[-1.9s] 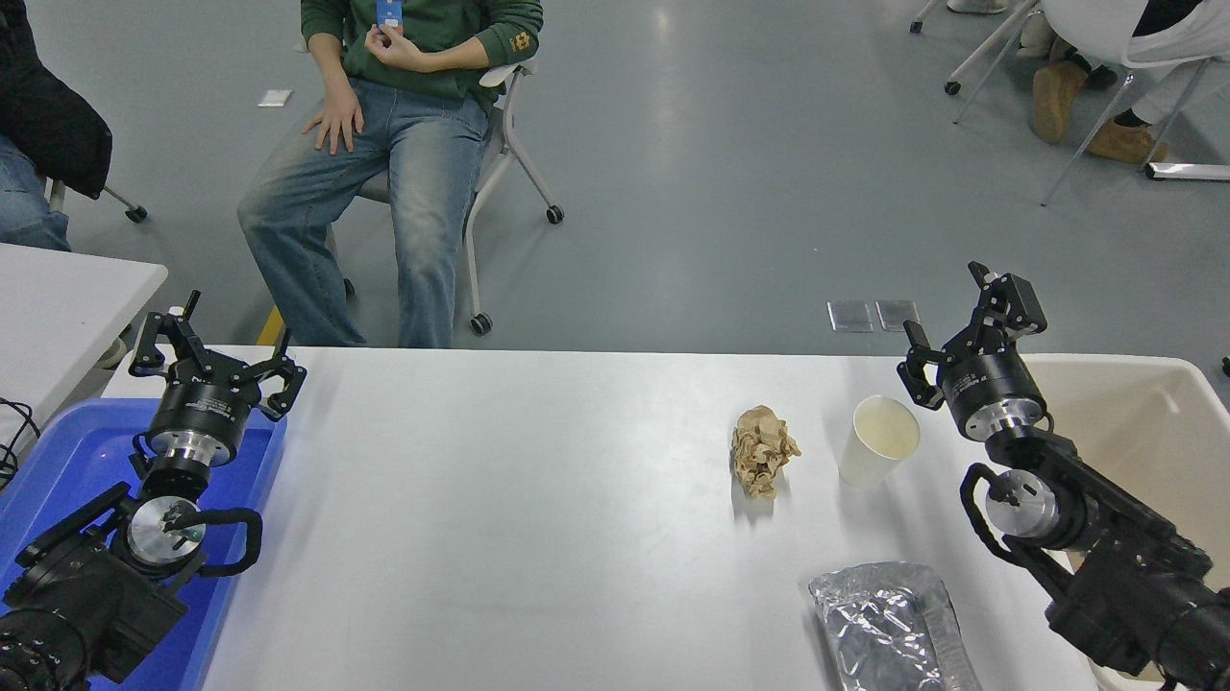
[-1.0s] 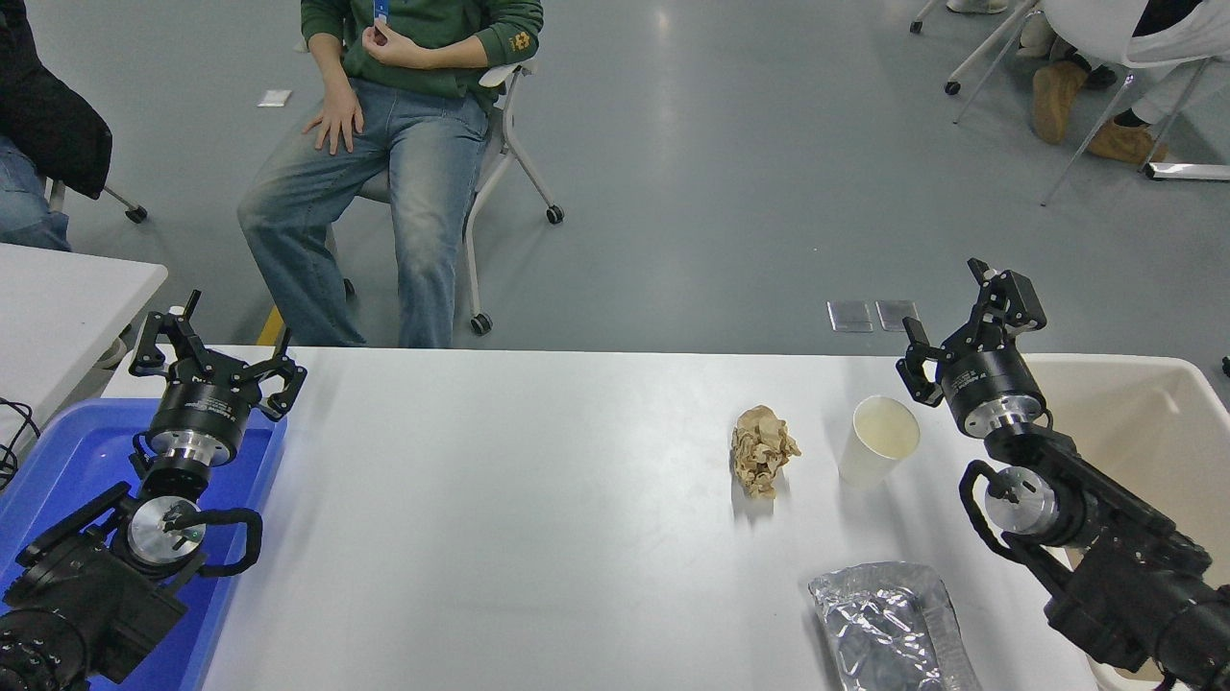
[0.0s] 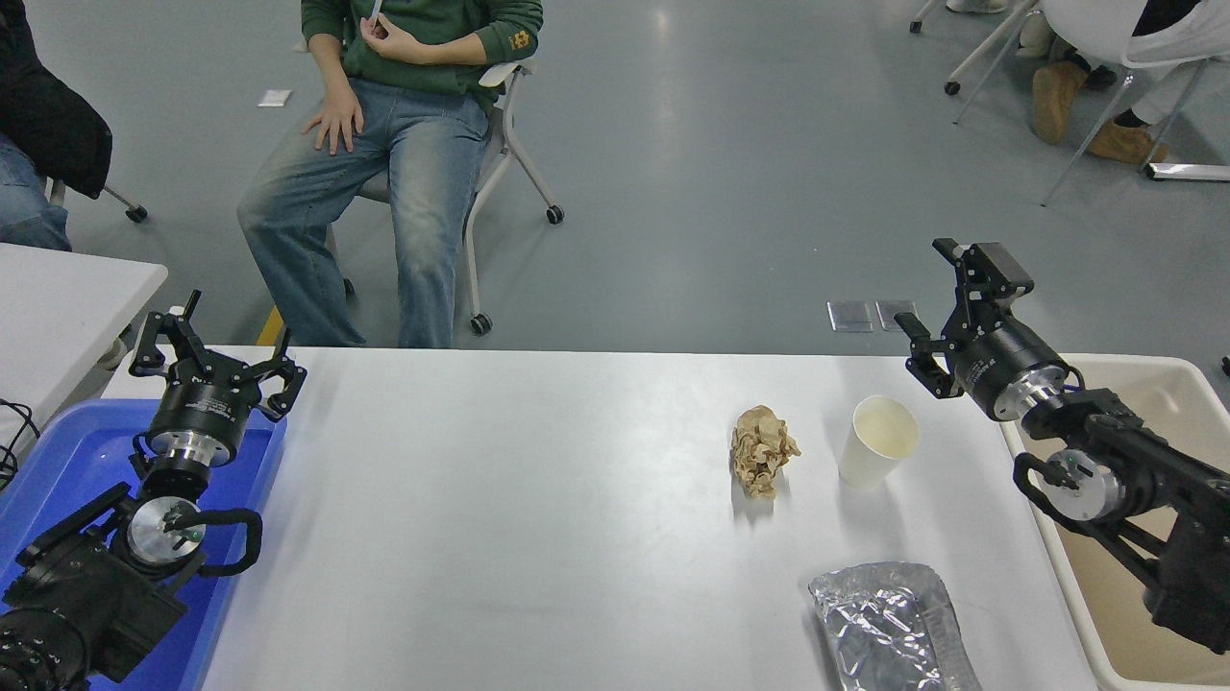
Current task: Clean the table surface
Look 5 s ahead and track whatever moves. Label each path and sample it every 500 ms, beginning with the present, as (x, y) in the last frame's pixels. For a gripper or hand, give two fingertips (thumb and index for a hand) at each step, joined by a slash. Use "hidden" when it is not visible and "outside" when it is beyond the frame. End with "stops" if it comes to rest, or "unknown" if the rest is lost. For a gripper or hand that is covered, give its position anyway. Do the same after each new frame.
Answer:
human hand on the right: (381, 17)/(363, 21) (381, 14)/(366, 13) (382, 17)/(361, 21) (381, 19)/(362, 15) (387, 13)/(375, 6) (389, 9)/(370, 6) (390, 9)/(371, 9) (390, 7)/(378, 4) (389, 8)/(375, 8) (384, 10)/(370, 5) (401, 7)/(381, 0)
robot's right gripper: (942, 233)/(904, 301) (902, 254)/(895, 319) (886, 285)/(906, 334) (886, 326)/(925, 356) (894, 383)/(947, 394) (876, 406)/(932, 407) (866, 413)/(925, 408) (874, 418)/(934, 414) (863, 426)/(919, 423) (867, 426)/(895, 424) (887, 430)/(887, 430)

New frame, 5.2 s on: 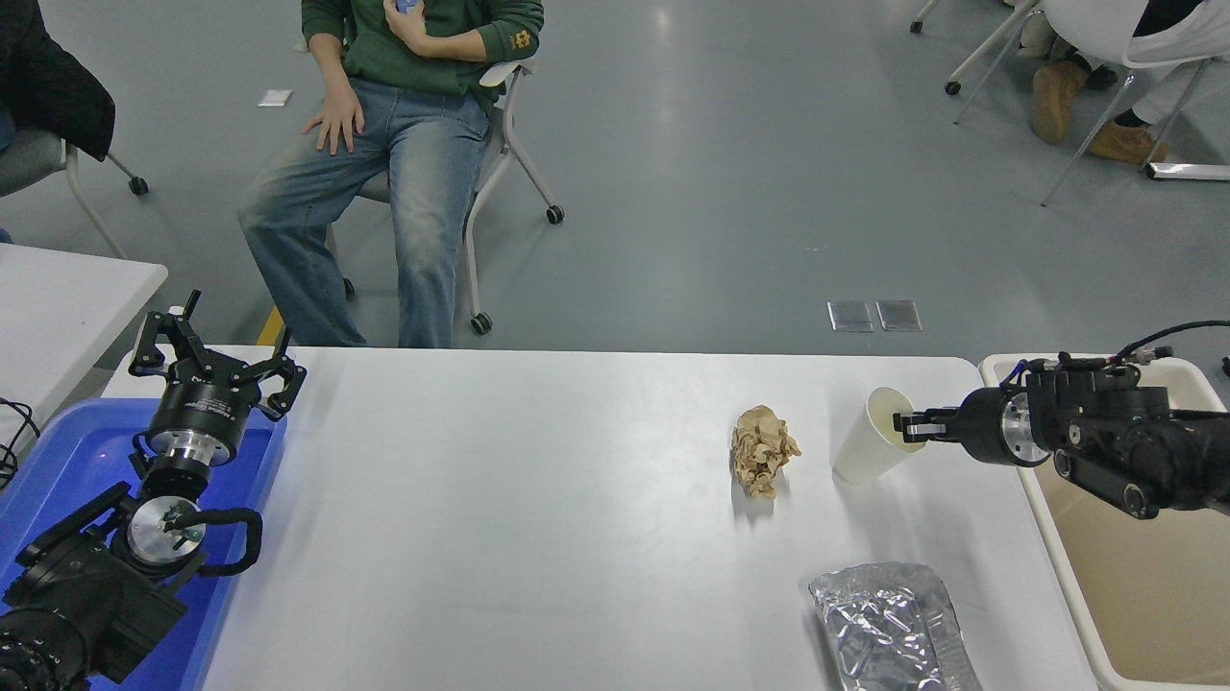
white paper cup: (876, 434) (884, 394) (918, 371) (1031, 358) (1134, 382) (1170, 436) (1184, 453) (1191, 454) (1185, 458) (1186, 461) (1103, 538)
human hand on the right: (413, 6)/(388, 0) (390, 11)/(371, 11) (394, 10)/(382, 2) (384, 15)/(370, 9) stops
robot's right gripper: (887, 424)/(887, 424) (893, 382)/(893, 382) (937, 354)/(937, 354) (1039, 344)/(1039, 344) (1165, 365)/(1165, 365) (1193, 431)/(1193, 431) (1212, 450)/(1212, 450) (1216, 445)/(1216, 445) (1209, 453)/(1209, 453) (1211, 457)/(1211, 457) (1188, 445)/outside

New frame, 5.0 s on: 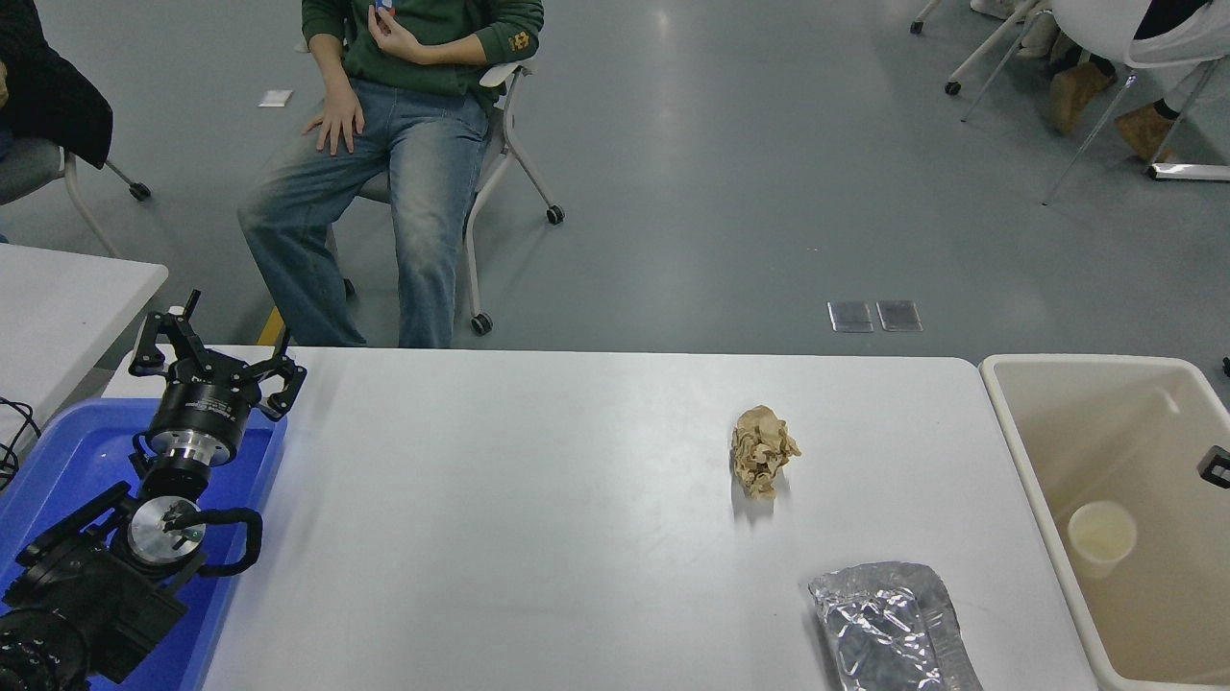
robot's right gripper: (1188, 445)/outside (1212, 427)/outside outside outside (1219, 301)/(1189, 374) (1059, 267)/(997, 328) (998, 297)/(938, 350) (992, 287)/(933, 341) (985, 287)/(931, 344) (984, 278)/(936, 344) (985, 301)/(954, 374)

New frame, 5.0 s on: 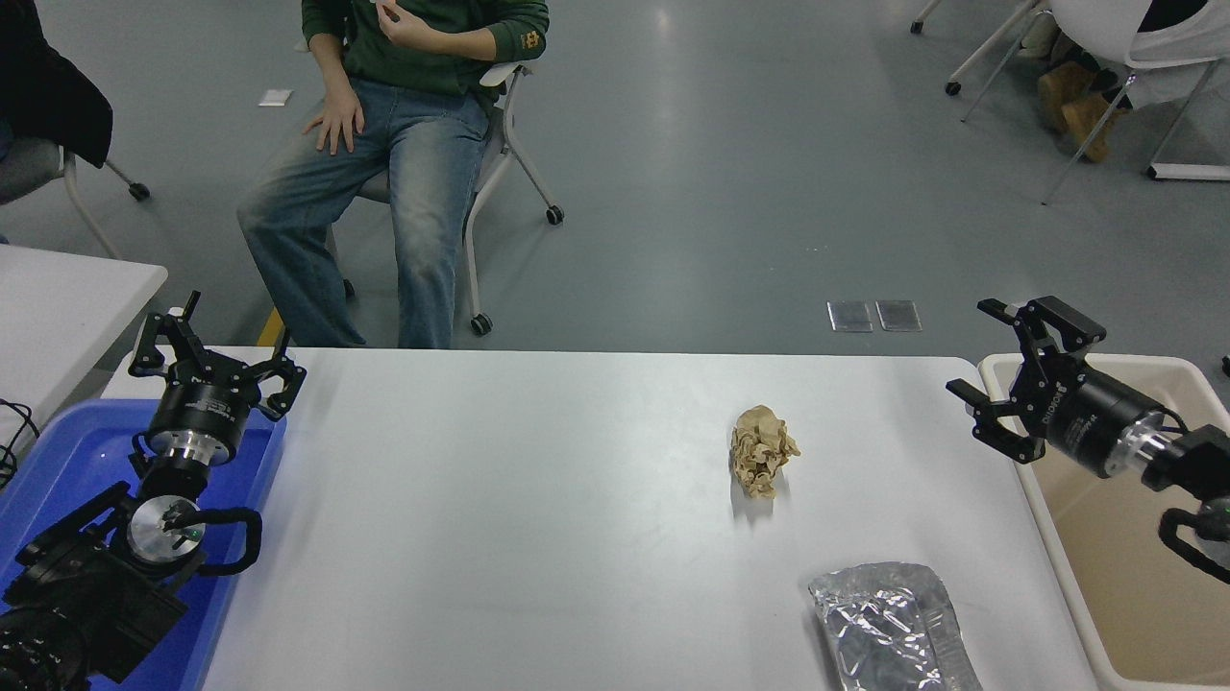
human hand on the right: (384, 4)/(379, 8) (379, 27)/(369, 34) (416, 2)/(405, 14) (387, 32)/(377, 40) (387, 19)/(377, 24) (388, 9)/(380, 16) (375, 36)/(366, 46) (375, 35)/(372, 44) (384, 17)/(374, 27) (387, 23)/(367, 28) (385, 31)/(360, 36)
robot's right gripper: (985, 300)/(953, 373) (988, 351)/(988, 420) (982, 447)/(1016, 495) (968, 545)/(1020, 567) (957, 628)/(1013, 627) (947, 674)/(1008, 668) (918, 685)/(977, 678) (914, 689)/(958, 681) (934, 684)/(934, 684) outside (938, 663)/(938, 663)

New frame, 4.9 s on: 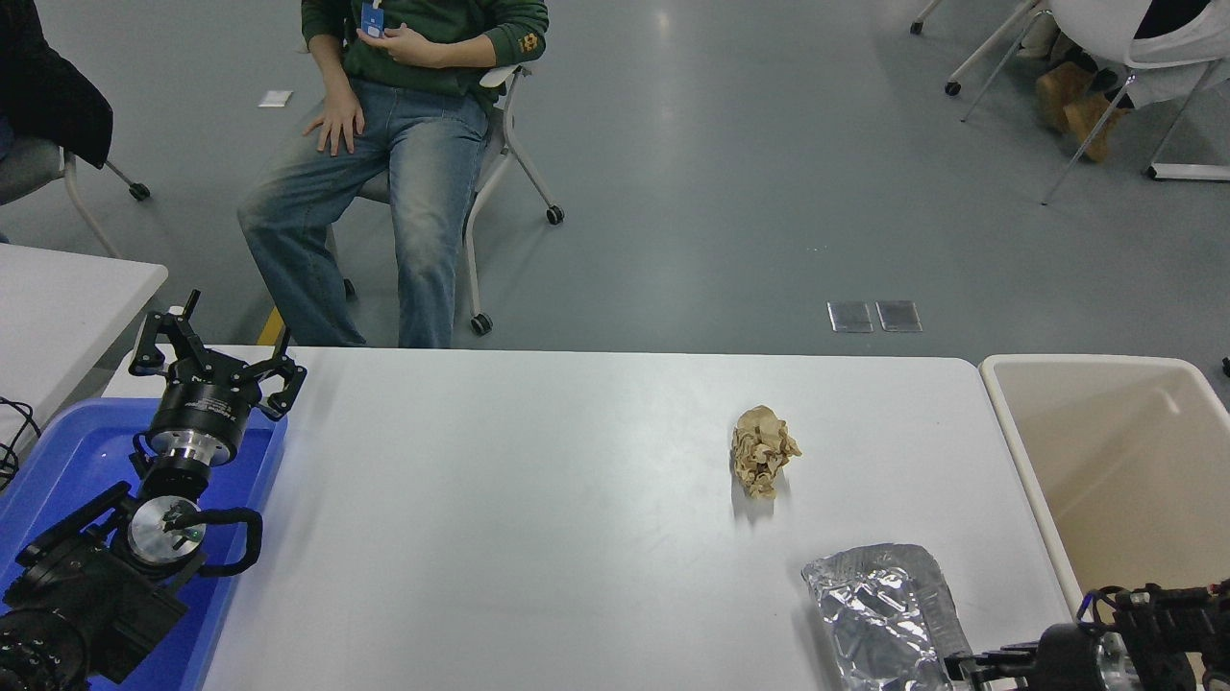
aluminum foil tray: (898, 647) (910, 595) (951, 520) (1012, 422) (1085, 376) (1124, 369) (1142, 387) (1157, 431) (1184, 467) (1201, 479) (1207, 490)
human hand on the right: (384, 31)/(359, 35) (388, 33)/(362, 40) (380, 36)/(375, 46) (377, 23)/(373, 36) (373, 18)/(363, 33) (377, 60)/(375, 75) (380, 82)/(378, 104) stops
robot's right gripper: (937, 671)/(937, 671) (939, 620)/(939, 620) (974, 553)/(974, 553) (1025, 462)/(1025, 462) (1097, 417)/(1097, 417) (1142, 399)/(1142, 399) (1159, 427)/(1159, 427) (1186, 466)/(1186, 466) (1223, 500)/(1223, 500) outside outside

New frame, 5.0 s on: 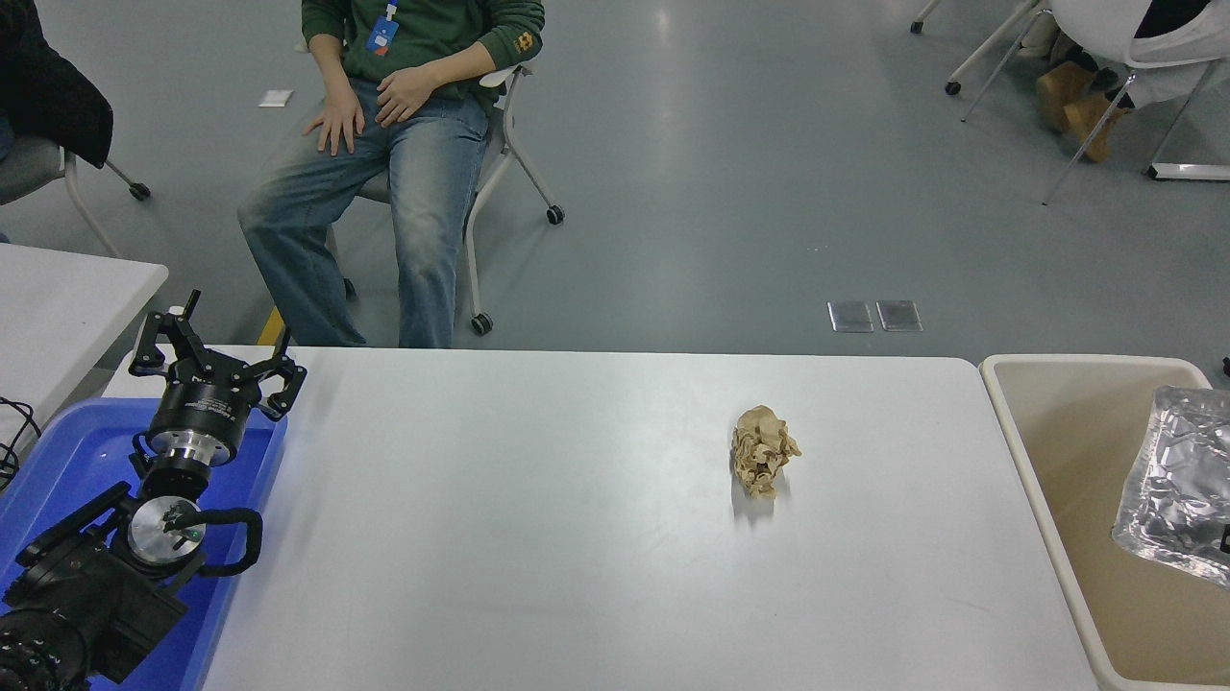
human hand on the right: (379, 84)/(375, 111) (379, 84)/(375, 111) (379, 84)/(375, 111) (379, 84)/(375, 111) (373, 87)/(369, 108) (439, 17)/(432, 21) outside outside outside outside outside
robot's right gripper: outside (1210, 513)/outside (1208, 504)/outside (1204, 477)/outside outside outside (1208, 257)/(1151, 328) (1063, 238)/(1002, 302) (994, 277)/(932, 331) (1001, 299)/(939, 349) (977, 286)/(919, 341)

